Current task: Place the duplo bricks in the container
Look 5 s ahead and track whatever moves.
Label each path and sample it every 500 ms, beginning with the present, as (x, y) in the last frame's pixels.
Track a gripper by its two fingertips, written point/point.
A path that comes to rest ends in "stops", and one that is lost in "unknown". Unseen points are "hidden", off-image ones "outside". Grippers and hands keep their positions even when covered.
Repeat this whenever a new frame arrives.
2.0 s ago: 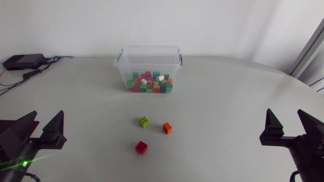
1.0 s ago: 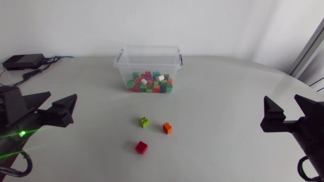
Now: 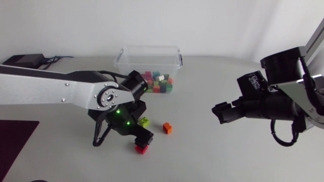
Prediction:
red duplo brick: (141, 148) (141, 148) (141, 148) (139, 150) (127, 116) (121, 78) (125, 59) (132, 54) (143, 70) (149, 81) (150, 84)
orange duplo brick: (168, 128) (168, 128) (168, 128) (168, 128) (168, 128) (168, 128) (169, 129) (172, 124) (178, 113) (183, 94) (184, 68)
robot's left gripper: (128, 136)/(145, 148) (132, 144)/(148, 155) (137, 146)/(147, 153) (136, 149)/(142, 153) (123, 116)/(130, 119) (119, 80)/(126, 82) (123, 58)/(130, 60) (132, 49)/(139, 50) (140, 48)/(146, 49) (130, 51)/(147, 53) (120, 83)/(138, 92)
robot's right gripper: (211, 113)/(232, 106) (205, 118)/(226, 110) (201, 121)/(221, 112) (189, 130)/(207, 119) (166, 133)/(182, 122) (163, 132)/(175, 124) (164, 130)/(168, 127) (170, 122)/(174, 119) (175, 113)/(180, 110) (181, 99)/(185, 97) (180, 64)/(185, 62)

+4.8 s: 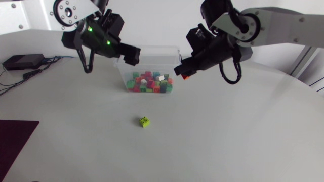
orange duplo brick: (185, 74) (183, 58) (180, 46) (175, 41) (171, 45) (167, 57) (164, 70) (163, 85) stops
lime green duplo brick: (144, 122) hidden hidden hidden (143, 119) (136, 111) (129, 103) (125, 77) (135, 53) (136, 46) (138, 40)
robot's left gripper: (120, 58)/(140, 65) (133, 100)/(147, 114) (138, 113)/(149, 126) (141, 120)/(147, 128) (141, 125)/(144, 130) (132, 115)/(136, 120) (127, 107)/(131, 112) (121, 78)/(126, 82) (131, 55)/(137, 57) (134, 47)/(140, 49) (135, 40)/(142, 42)
robot's right gripper: (181, 75)/(186, 73) (179, 56)/(184, 54) (176, 43)/(181, 42) (171, 41)/(176, 40) (167, 40)/(172, 39) (160, 39)/(165, 38) (155, 42)/(160, 41) (152, 54)/(171, 49) (179, 71)/(200, 63) (203, 83)/(227, 73) (229, 90)/(256, 79)

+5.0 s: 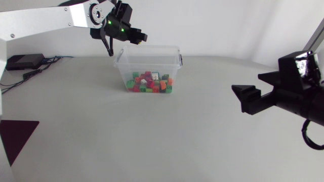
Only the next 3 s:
lime green duplo brick: (138, 40) (138, 45) (142, 63) (144, 77) stops
robot's left gripper: (135, 40)/(142, 42) (134, 41)/(145, 43) (113, 33)/(132, 36) (70, 31)/(95, 34) (38, 44)/(68, 47) (16, 65)/(50, 68) (29, 96)/(60, 99)
robot's right gripper: (229, 90)/(256, 79) (249, 99)/(279, 88) (265, 98)/(300, 88) (267, 106)/(303, 97) (265, 110)/(301, 102) (266, 110)/(301, 104) (257, 113)/(288, 110)

